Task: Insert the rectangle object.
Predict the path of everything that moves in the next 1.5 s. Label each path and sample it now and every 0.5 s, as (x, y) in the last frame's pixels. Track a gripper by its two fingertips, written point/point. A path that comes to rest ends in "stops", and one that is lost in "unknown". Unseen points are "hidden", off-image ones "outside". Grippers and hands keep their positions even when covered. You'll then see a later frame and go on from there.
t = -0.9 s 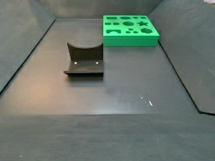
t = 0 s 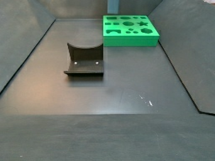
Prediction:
blue rectangular peg: (113, 3) (113, 8) (111, 8) (114, 11)
robot gripper: outside (107, 3)/(120, 4) (105, 3)/(117, 4) (108, 8)/(120, 8)

